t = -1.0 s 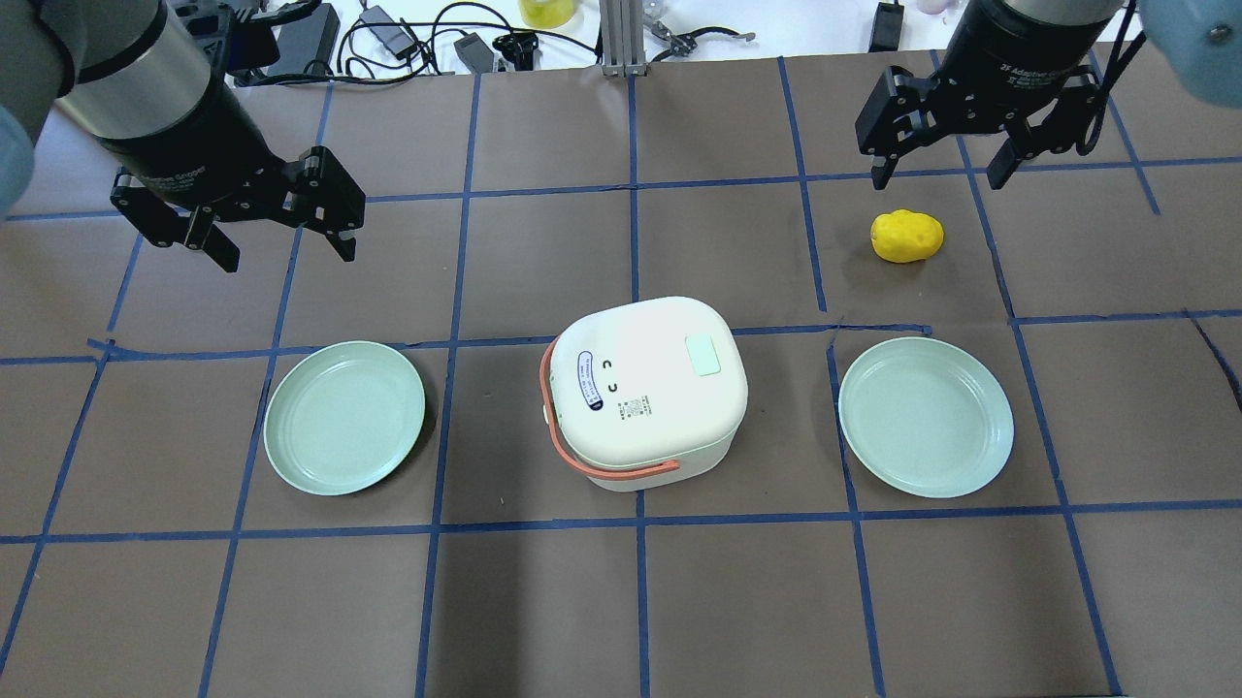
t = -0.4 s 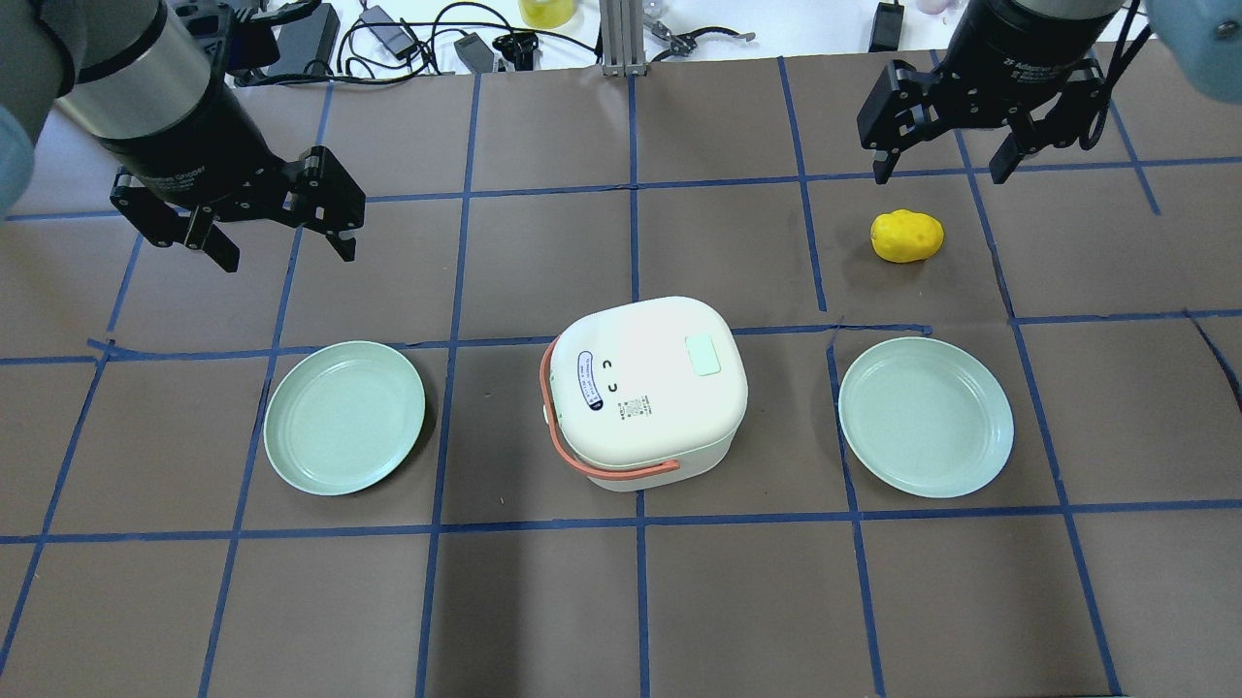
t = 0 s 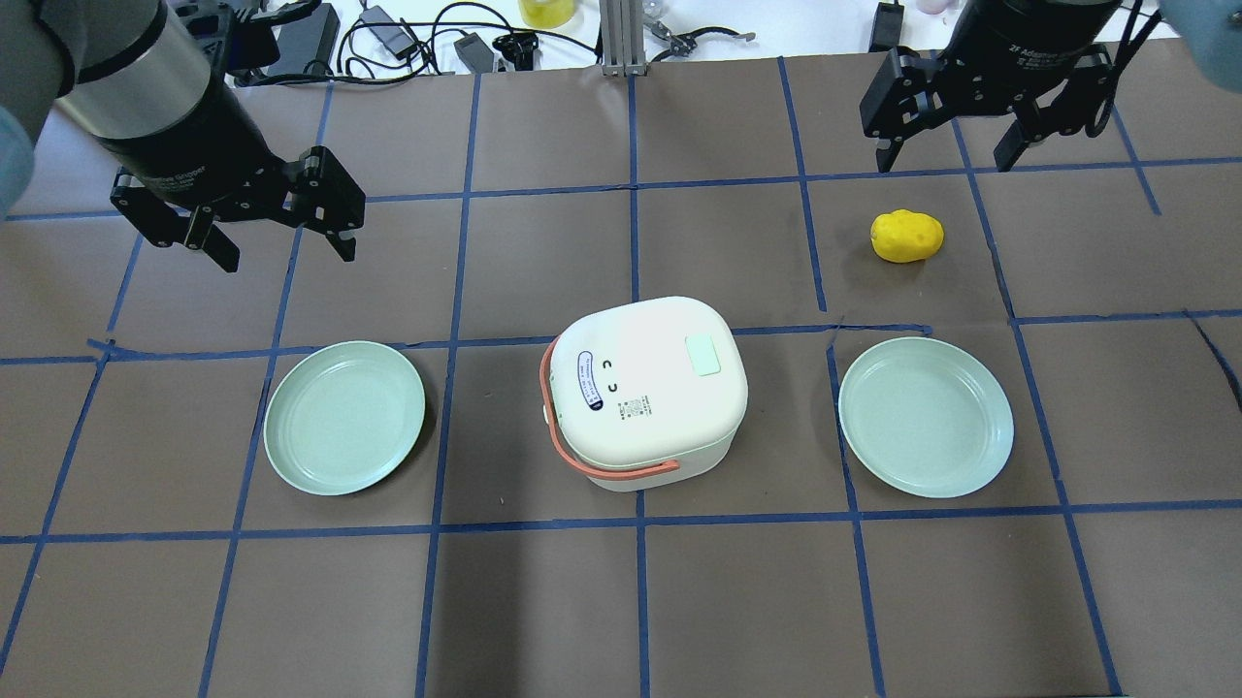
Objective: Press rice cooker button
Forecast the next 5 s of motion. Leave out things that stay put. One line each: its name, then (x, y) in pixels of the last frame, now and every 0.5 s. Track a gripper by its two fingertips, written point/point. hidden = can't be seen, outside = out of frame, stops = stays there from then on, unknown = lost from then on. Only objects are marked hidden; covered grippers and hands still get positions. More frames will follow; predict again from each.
white rice cooker lid: (648, 380) (648, 380) (648, 380) (648, 380) (648, 380) (648, 380) (648, 380) (648, 380) (650, 382) (652, 379) (581, 362)
robot's right gripper: (888, 161)/(998, 160) (894, 161)/(1005, 159) (891, 165)/(1003, 164) (863, 186)/(939, 186) (799, 250)/(799, 250) (749, 300)/(749, 300) (723, 332)/(723, 332) (710, 347)/(710, 347) (710, 353)/(710, 353) (705, 329)/(705, 329) (704, 254)/(729, 252)

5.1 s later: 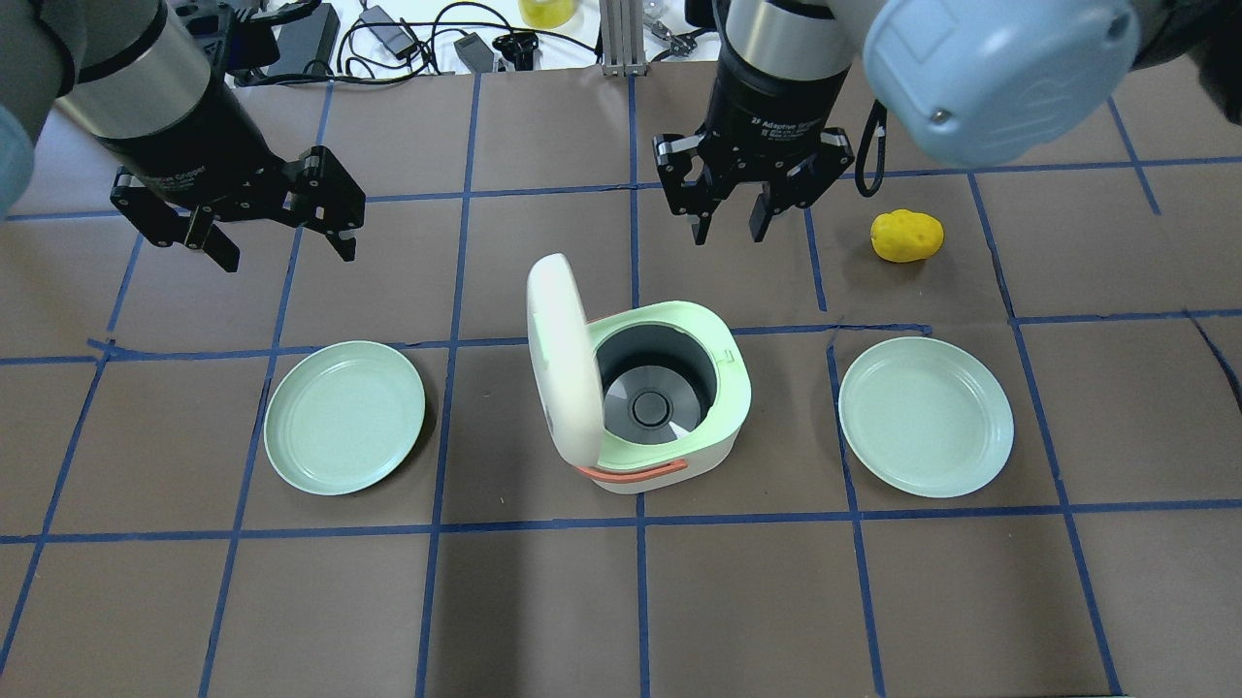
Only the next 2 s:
robot's right gripper: (708, 239)/(743, 237) (766, 174)/(872, 174) (860, 153)/(970, 148) (875, 150)/(985, 147) (881, 154)/(990, 153)

